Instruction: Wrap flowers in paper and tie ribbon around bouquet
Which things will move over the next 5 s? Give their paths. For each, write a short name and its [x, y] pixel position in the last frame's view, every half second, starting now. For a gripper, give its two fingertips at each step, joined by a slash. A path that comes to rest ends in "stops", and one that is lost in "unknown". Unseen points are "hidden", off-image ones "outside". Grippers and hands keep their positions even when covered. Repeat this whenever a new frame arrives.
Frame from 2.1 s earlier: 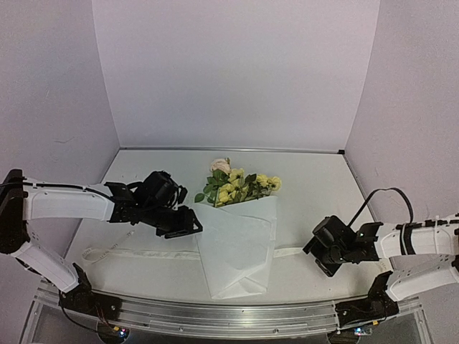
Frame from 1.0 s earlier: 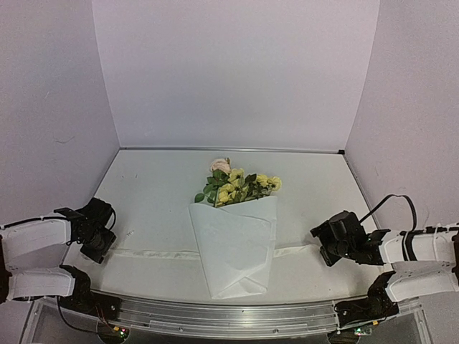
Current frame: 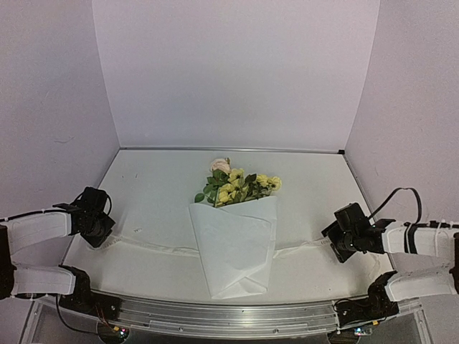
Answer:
cream printed ribbon: [219, 252] [222, 251] [226, 248] [234, 240] [243, 232] [253, 231] [262, 237] [254, 234] [245, 235] stops
left gripper: [105, 241]/[98, 247] [105, 230]/[100, 237] [117, 222]/[112, 228] [144, 204]/[141, 209] [172, 186]/[171, 189] [215, 199]/[214, 202] [256, 226]/[254, 230] [216, 188]/[211, 195] [198, 193]/[188, 203] [209, 193]/[201, 203] [219, 194]/[215, 202]
right gripper: [322, 232]/[331, 246] [333, 232]/[341, 242] [332, 223]/[340, 232] [335, 208]/[341, 216] [338, 194]/[343, 201] [333, 186]/[337, 192] [307, 181]/[310, 187] [262, 183]/[264, 188] [228, 207]/[229, 212] [241, 216]/[244, 222] [255, 226]/[258, 231]

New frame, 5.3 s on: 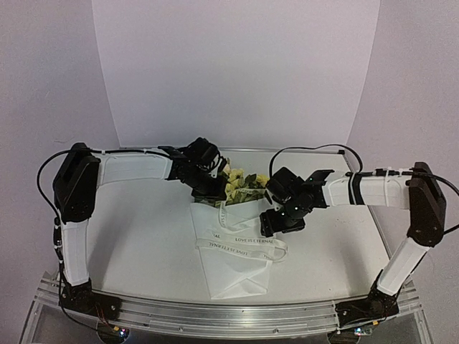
left gripper: [225, 194]/[222, 201] [226, 189]/[223, 192] [223, 185]/[221, 188] [224, 183]/[222, 187] [224, 183]/[222, 187] [224, 183]/[222, 187] [225, 183]/[223, 187] [226, 183]/[224, 187] [226, 184]/[224, 187] [223, 187]/[220, 190] [240, 214]/[238, 218]
right gripper: [262, 231]/[266, 236] [264, 239]/[268, 244] [272, 241]/[275, 246] [271, 241]/[275, 246] [270, 239]/[273, 244] [271, 237]/[275, 242] [269, 242]/[275, 248] [272, 245]/[277, 250] [277, 237]/[281, 243] [284, 222]/[286, 228] [279, 180]/[281, 184]

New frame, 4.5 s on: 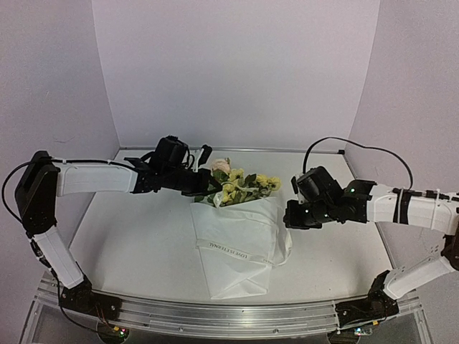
cream printed ribbon: [250, 234] [248, 231] [252, 243] [243, 245] [238, 247] [236, 247] stops
left gripper: [222, 187]/[220, 191] [242, 216]/[240, 220] [243, 256]/[238, 259] [213, 230]/[220, 241] [204, 210]/[215, 225] [225, 204]/[230, 213] [244, 199]/[243, 204] [243, 207]/[246, 215] [240, 210]/[239, 214] [240, 216]/[238, 220] [238, 214]/[236, 217]
right gripper: [284, 221]/[287, 227] [278, 177]/[280, 181] [271, 182]/[273, 186] [271, 179]/[273, 183] [268, 182]/[270, 186] [259, 195]/[261, 199] [251, 206]/[253, 210] [241, 205]/[243, 209] [241, 206]/[244, 210] [260, 212]/[261, 216] [265, 223]/[269, 229]

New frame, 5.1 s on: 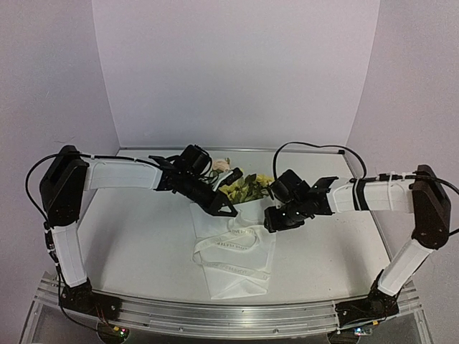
left gripper: [237, 213]/[236, 216] [236, 210]/[234, 214] [238, 208]/[236, 211] [240, 211]/[238, 214] [241, 212]/[239, 215] [240, 213]/[238, 216] [239, 213]/[237, 216] [241, 217]/[239, 220] stops
right gripper: [265, 226]/[270, 232] [261, 230]/[267, 237] [263, 228]/[269, 235] [265, 220]/[270, 231] [261, 217]/[265, 229] [261, 218]/[266, 230] [262, 219]/[267, 230] [268, 227]/[272, 237] [273, 237]/[277, 245] [269, 238]/[273, 246] [274, 236]/[275, 245]

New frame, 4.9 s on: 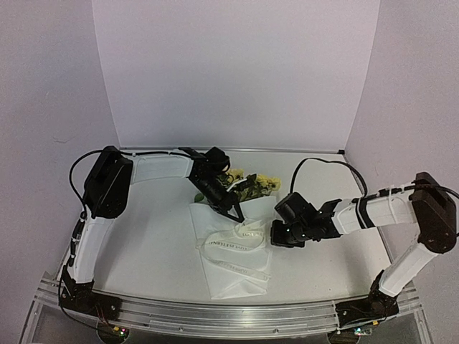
paper-wrapped flower bouquet: [235, 229] [235, 229] [235, 229] [235, 229] [235, 229] [234, 229] [233, 228] [231, 227] [224, 221] stops
cream printed ribbon: [236, 247] [238, 247] [239, 248] [240, 248] [240, 248] [226, 239] [227, 235] [227, 228] stops
left gripper: [244, 219]/[242, 222] [239, 209]/[237, 212] [231, 208]/[228, 214] [220, 219]/[215, 230] [207, 225]/[200, 241] [169, 214]/[166, 223] [154, 216]/[152, 224] [144, 200]/[142, 208] [118, 202]/[115, 208] [114, 204]/[109, 212] [130, 202]/[120, 215]
right gripper: [271, 236]/[273, 244] [281, 236]/[282, 245] [287, 236]/[288, 245] [291, 236]/[292, 245] [296, 236]/[297, 245] [308, 236]/[310, 244] [331, 236]/[333, 241] [345, 234]/[349, 239] [358, 238]/[362, 243] [358, 234]/[365, 243] [336, 222]/[350, 239]

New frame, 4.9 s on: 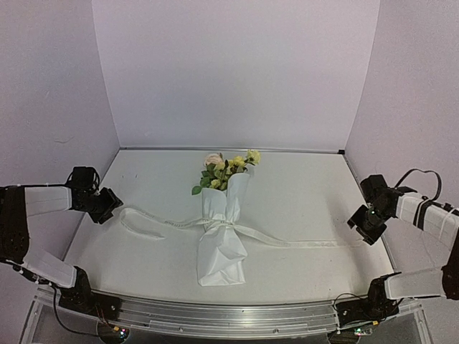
paper-wrapped flower bouquet: [223, 220] [223, 220] [223, 220] [223, 220] [223, 220] [223, 220] [222, 217] [222, 214] [213, 216] stops
left gripper: [123, 204]/[113, 216] [151, 196]/[142, 214] [177, 209]/[170, 230] [189, 212]/[184, 232] [193, 217]/[191, 226] [194, 219]/[192, 223] [183, 220]/[181, 223] [171, 221]/[169, 224] [156, 223]/[154, 226] [160, 216]/[159, 219] [162, 216]/[160, 219]
right gripper: [349, 223]/[363, 239] [301, 219]/[316, 237] [261, 221]/[273, 243] [252, 222]/[259, 245] [251, 220]/[255, 245] [246, 222]/[249, 247] [258, 226]/[260, 241] [273, 230]/[275, 234] [289, 235]/[292, 238] [303, 228]/[311, 239] [271, 216]/[279, 227]

